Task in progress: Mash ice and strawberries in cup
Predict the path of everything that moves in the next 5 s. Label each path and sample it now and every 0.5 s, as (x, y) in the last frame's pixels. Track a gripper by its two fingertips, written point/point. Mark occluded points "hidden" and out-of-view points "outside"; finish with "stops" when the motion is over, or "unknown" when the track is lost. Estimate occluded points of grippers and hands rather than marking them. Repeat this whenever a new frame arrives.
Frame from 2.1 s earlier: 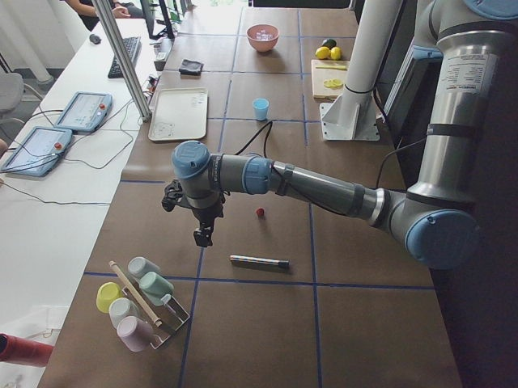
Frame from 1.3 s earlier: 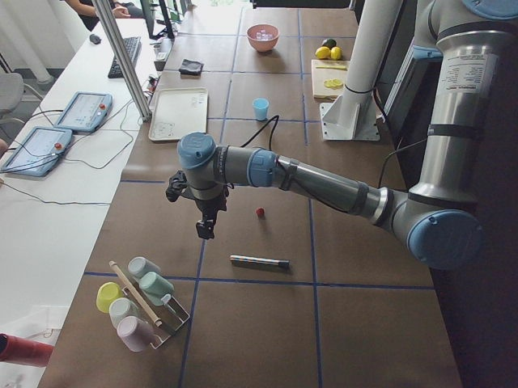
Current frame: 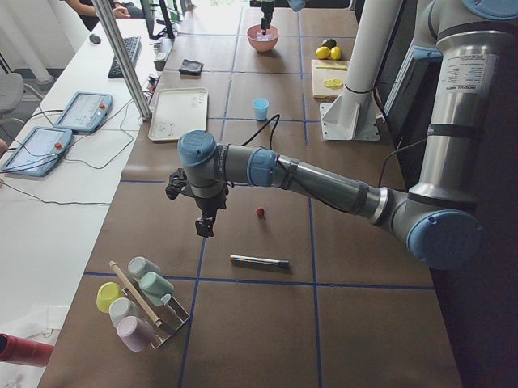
clear ice cube: (264, 36) (264, 36) (264, 36) (263, 45) (262, 66) (261, 87) hidden hidden hidden hidden hidden
robot's right gripper: (265, 38)/(269, 32) (265, 42)/(268, 36) (266, 42)/(267, 40) (262, 37)/(263, 36) (256, 54)/(258, 54) (260, 90)/(262, 90) (261, 99)/(263, 98) (258, 101)/(263, 99) (253, 77)/(261, 73) (253, 47)/(257, 41) (259, 36)/(258, 27)

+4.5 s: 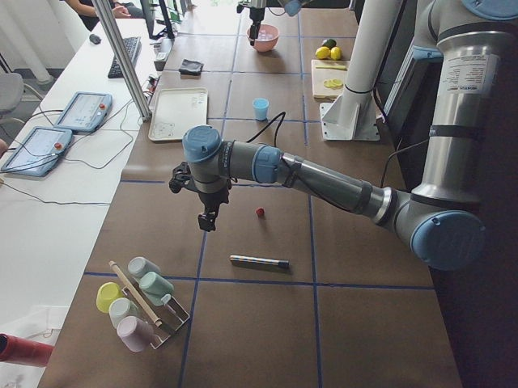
clear ice cube: (261, 36) (261, 36) (261, 36) (261, 36) (261, 36) (260, 36) (257, 37) (254, 39) (251, 41) (253, 56) (259, 80)
robot's right gripper: (253, 48)/(257, 41) (259, 36)/(258, 27) (259, 37)/(258, 28) (261, 38)/(260, 30) (262, 40)/(261, 32) (261, 41)/(260, 34) (259, 41)/(258, 35) (258, 39)/(258, 37) (252, 38)/(253, 36) (254, 68)/(255, 67) (261, 94)/(263, 93)

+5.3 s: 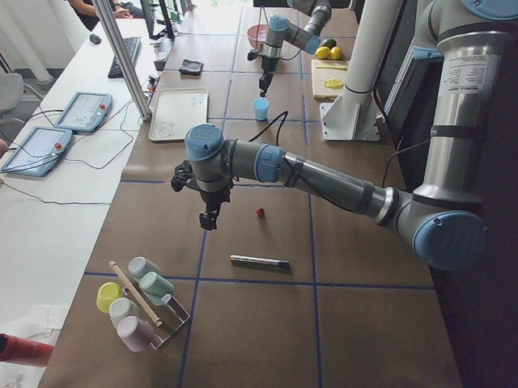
robot's left gripper: (214, 228)/(226, 203) (214, 228)/(226, 203) (214, 227)/(227, 202) (218, 226)/(231, 201) (219, 228)/(232, 204) (221, 232)/(234, 207) stops
robot's right gripper: (262, 98)/(263, 97) (260, 99)/(264, 96) (253, 84)/(259, 80) (253, 51)/(256, 45) (261, 32)/(262, 25) (266, 32)/(267, 24) (264, 36)/(265, 28) (265, 39)/(266, 31) (265, 40)/(266, 34) (264, 39)/(264, 37) (256, 41)/(256, 40)

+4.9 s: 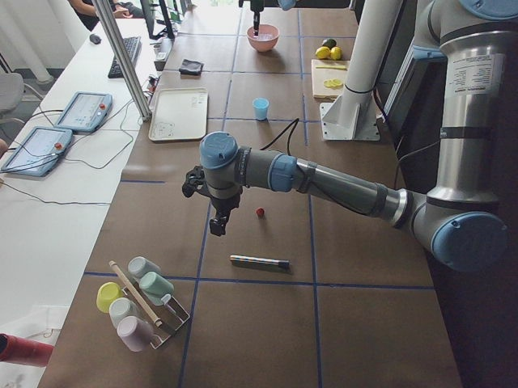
clear ice cube: (256, 35) (255, 64) (256, 82) (256, 98) hidden hidden hidden hidden hidden hidden hidden
robot's left gripper: (223, 233)/(235, 209) (223, 233)/(235, 208) (221, 236)/(234, 211) (222, 232)/(232, 207) (229, 217)/(236, 194) (236, 213)/(242, 191) (243, 218)/(248, 198) (253, 220)/(257, 201) (257, 221)/(261, 204) (259, 220)/(261, 209) (260, 202)/(260, 195)
robot's right gripper: (257, 39)/(257, 38) (255, 66)/(256, 65) (253, 95)/(255, 94) (256, 102)/(258, 101) (259, 104)/(262, 103) (252, 96)/(259, 92) (242, 60)/(250, 58) (240, 52)/(248, 50) stops

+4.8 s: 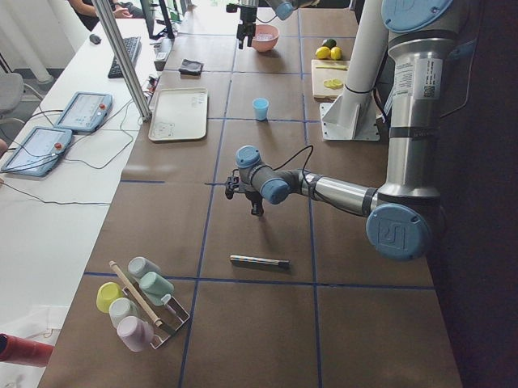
robot's left gripper: (260, 215)/(260, 209) (258, 169)/(258, 163) (261, 115)/(260, 109) (264, 105)/(263, 100) (261, 102)/(260, 97) (255, 107)/(251, 92) (246, 149)/(247, 131) (245, 203)/(249, 184) (240, 247)/(245, 226) (243, 266)/(248, 244) (247, 271)/(251, 250)
robot's right gripper: (241, 51)/(249, 49) (238, 42)/(246, 41) (236, 23)/(243, 22) (238, 18)/(245, 17) (239, 18)/(245, 17) (239, 19)/(246, 18) (243, 20)/(248, 18) stops

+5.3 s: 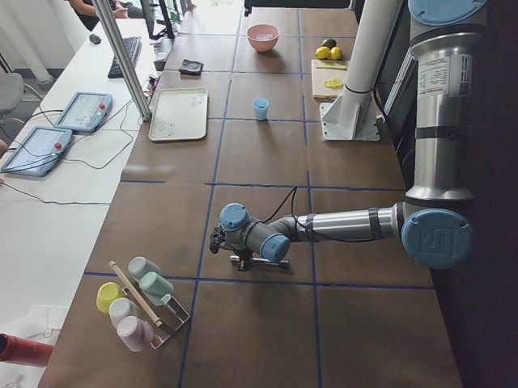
steel muddler with black tip: (260, 261) (245, 225) (239, 172) (238, 108) (249, 89) (262, 74) (261, 76) (260, 76) (258, 76) (252, 81) (233, 101)
robot's left gripper: (249, 269)/(251, 255) (241, 240)/(242, 233) (223, 161)/(226, 155) (230, 104)/(234, 100) (245, 78)/(250, 75) (257, 66)/(261, 63) (255, 69)/(260, 67) (254, 79)/(258, 77) (253, 79)/(257, 77) (248, 67)/(252, 65) (227, 93)/(231, 91)

